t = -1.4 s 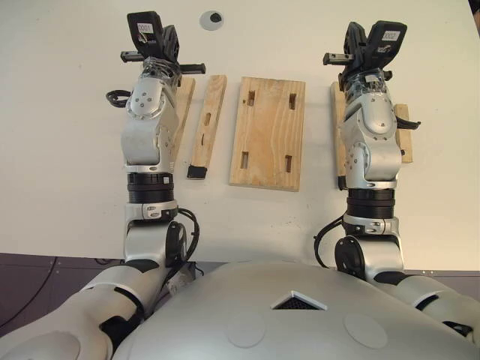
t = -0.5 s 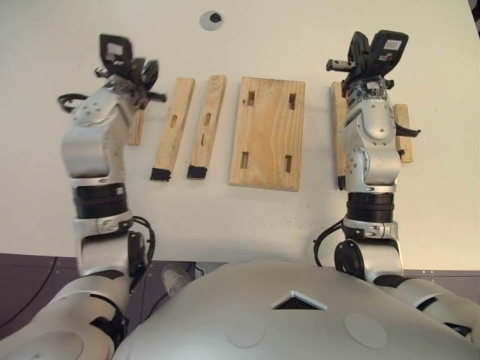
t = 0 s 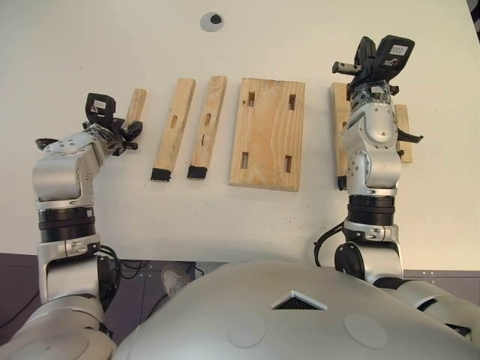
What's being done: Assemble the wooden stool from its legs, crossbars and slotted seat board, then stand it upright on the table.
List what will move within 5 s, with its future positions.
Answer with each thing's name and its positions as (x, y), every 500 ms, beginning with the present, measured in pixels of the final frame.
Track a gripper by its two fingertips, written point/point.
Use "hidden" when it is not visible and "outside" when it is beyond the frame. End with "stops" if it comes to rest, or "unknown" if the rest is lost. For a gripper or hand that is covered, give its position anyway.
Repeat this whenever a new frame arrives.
short wooden crossbar: (134, 116) (173, 88) (212, 59) (251, 31) (249, 34) (321, 26) (373, 44) (379, 83) (386, 109) (380, 110) (373, 112)
left gripper: (120, 119)/(142, 122) (158, 91)/(177, 100) (195, 64)/(213, 77) (233, 36)/(248, 54) (233, 37)/(247, 56) (195, 23)/(221, 40) (151, 24)/(181, 36) (119, 42)/(143, 46) (109, 49)/(125, 48) (113, 48)/(130, 47) (116, 47)/(134, 45)
right gripper: (365, 36)/(373, 40) (335, 24)/(345, 27) (306, 12)/(318, 13) (276, 0)/(290, 0) (273, 1)/(287, 0) (345, 1)/(358, 0) (395, 23)/(409, 24) (398, 62)/(411, 65) (404, 88)/(417, 93) (393, 91)/(408, 96) (381, 94)/(398, 99)

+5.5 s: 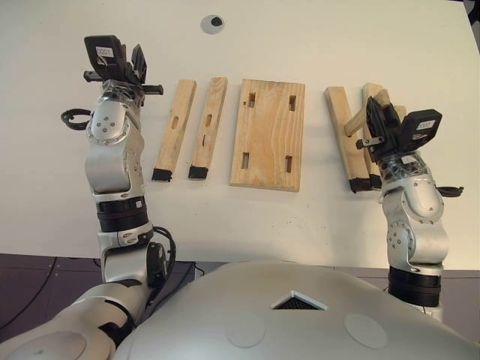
short wooden crossbar: (367, 113) (369, 113) (370, 113) (367, 106) hidden hidden (330, 11) hidden (263, 61) (253, 82) (250, 79)
black-tipped wooden leg: (347, 139) (347, 139) (347, 139) (347, 133) (340, 74) (316, 34) (293, 53) (244, 26) (205, 69) (200, 88) (199, 86)
wooden leg marked 9: (376, 136) (376, 136) (376, 136) (386, 133) stops
left gripper: (120, 45)/(139, 44) (122, 64)/(138, 63) (124, 73)/(139, 71) (120, 73)/(135, 71) (193, 32)/(206, 30) (245, 1)/(260, 0) (234, 0)/(251, 0) (181, 0)/(197, 0) (186, 21)/(198, 25) (185, 37)/(193, 49) (183, 36)/(190, 44)
right gripper: (370, 97)/(389, 102) (348, 127)/(371, 119) (339, 152)/(361, 139) (343, 148)/(363, 135) (332, 87)/(354, 73) (303, 40)/(324, 26) (294, 80)/(311, 62) (305, 91)/(315, 77) (421, 4)/(435, 0) (431, 0)/(444, 0) (418, 4)/(431, 0)

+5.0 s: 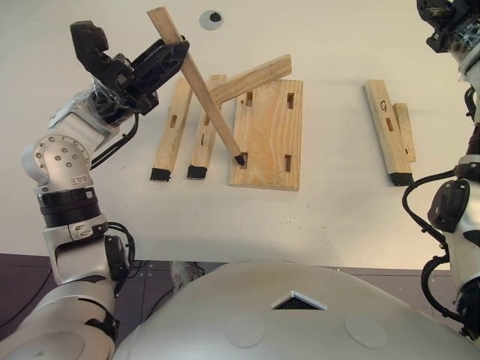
short wooden crossbar: (250, 79) (262, 85) (267, 97) (277, 119) (277, 98) (280, 85) (284, 82) (278, 93) (277, 107) (280, 113) (279, 113)
slotted wooden seat board: (268, 133) (268, 133) (268, 133) (268, 133) (266, 109) (263, 95) (261, 91) (262, 99) (263, 107) stops
black-tipped wooden leg: (199, 86) (211, 88) (211, 93) (217, 104) (218, 94) (225, 80) (235, 71) (226, 84) (221, 101) (224, 106) (223, 106)
left gripper: (183, 36)/(190, 44) (199, 39)/(207, 48) (204, 48)/(210, 68) (217, 67)/(223, 100) (216, 63)/(225, 97) (224, 51)/(235, 85) (236, 39)/(247, 74) (227, 57)/(234, 89) (223, 95)/(228, 123) (205, 115)/(217, 141) (197, 123)/(219, 137)
right gripper: (418, 4)/(431, 0) (414, 6)/(427, 0) (407, 12)/(421, 8) (406, 21)/(420, 16) (401, 26)/(416, 22) (399, 31)/(414, 28) (398, 37)/(412, 34) (397, 41)/(411, 38) (396, 38)/(410, 35) (397, 55)/(408, 46) (402, 73)/(410, 60)

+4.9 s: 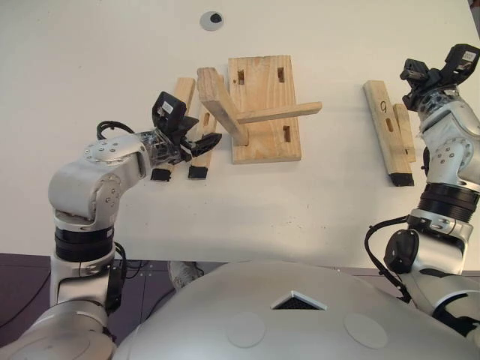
wooden leg marked 1: (208, 127) (202, 124) hidden hidden hidden (253, 7) hidden (346, 47) (344, 67) (344, 73) (336, 84)
left gripper: (199, 120)/(222, 135) (188, 134)/(208, 144) (195, 56)/(214, 59) outside outside (260, 0)/(278, 0) (227, 0)/(248, 0) (192, 0)/(211, 0) (193, 0)/(212, 0) (205, 5)/(221, 13) (235, 18)/(246, 47)
right gripper: (402, 74)/(410, 61) (400, 72)/(410, 59) outside outside outside outside outside (359, 11)/(365, 7) (348, 36)/(350, 21) (343, 55)/(346, 33) (331, 78)/(334, 51)

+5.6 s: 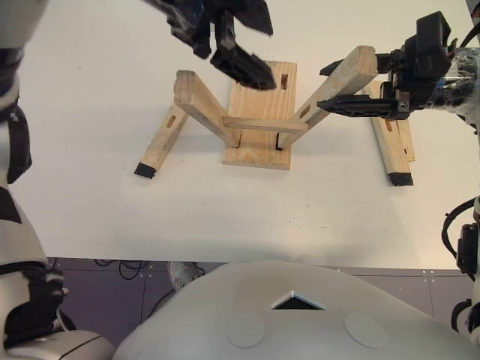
short wooden crossbar: (265, 125) (260, 118) (255, 111) (249, 103) (246, 100) (243, 97) (240, 95) (236, 93) (235, 94) (231, 97) (225, 103)
slotted wooden seat board: (261, 113) (258, 110) (255, 106) (252, 103) (249, 101) (246, 99) (243, 97) (240, 95) (239, 95) (239, 101) (241, 103)
black-tipped wooden leg: (206, 109) (202, 103) (197, 97) (193, 94) (191, 92) (189, 91) (187, 90) (183, 88) (181, 88) (180, 92) (171, 84)
wooden leg marked 1: (327, 97) (322, 92) (317, 88) (313, 88) (306, 86) (299, 84) (294, 82) (289, 79) (285, 81) (277, 90) (275, 101)
left gripper: (271, 34)/(275, 87) (270, 64)/(273, 101) (269, 94)/(270, 115) (265, 96)/(265, 113) (261, 93)/(261, 109) (257, 90)/(257, 105) (253, 87)/(254, 102) (250, 85)/(251, 101) (248, 85)/(250, 102) (253, 90)/(255, 113) outside
right gripper: (317, 104)/(319, 73) (312, 99)/(315, 68) (307, 93)/(311, 63) (301, 96)/(305, 65) (295, 94)/(299, 63) (288, 92)/(292, 62) (281, 90)/(286, 60) (276, 87)/(281, 58) (270, 92)/(275, 61) (245, 118)/(255, 63) (254, 136)/(264, 91)

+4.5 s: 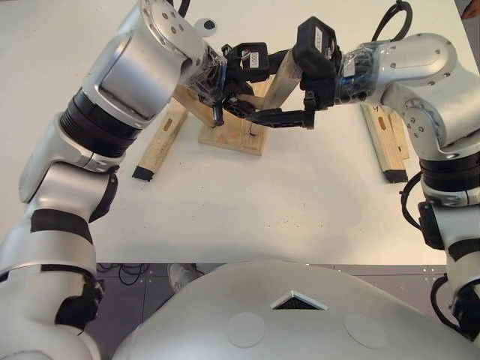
short wooden crossbar: (231, 97) (225, 103) (237, 95) (251, 77) (229, 74) (213, 69) (215, 66) (222, 66) (258, 49) (276, 40) (276, 40)
slotted wooden seat board: (239, 101) (241, 103) (248, 96) (257, 91) (261, 111) (261, 129) (260, 126) (257, 129) (255, 131) (265, 128) (266, 127)
black-tipped wooden leg: (180, 92) (171, 84) (181, 72) (202, 69) (196, 85) (186, 93) (184, 89) (197, 81) (290, 46) (319, 34) (319, 34)
wooden leg marked 1: (277, 90) (275, 101) (291, 90) (299, 57) (254, 42) (224, 28) (227, 28) (230, 32) (226, 35) (235, 31) (236, 31)
left gripper: (253, 90)/(255, 113) outside outside (120, 5)/(129, 6) (168, 19)/(174, 22) (197, 36)/(201, 41) (173, 87)/(175, 93) (213, 146)/(216, 151) (219, 124)/(222, 129) (218, 97)/(220, 100) (216, 88)/(218, 92)
right gripper: (245, 118)/(255, 63) (254, 136)/(264, 91) (274, 132)/(285, 102) (282, 104)/(293, 91) (249, 95)/(256, 86) (238, 88)/(241, 81) (295, 85)/(299, 80) (295, 111)/(298, 107) (290, 123)/(293, 118) (394, 71)/(410, 63) (403, 114)/(424, 102)

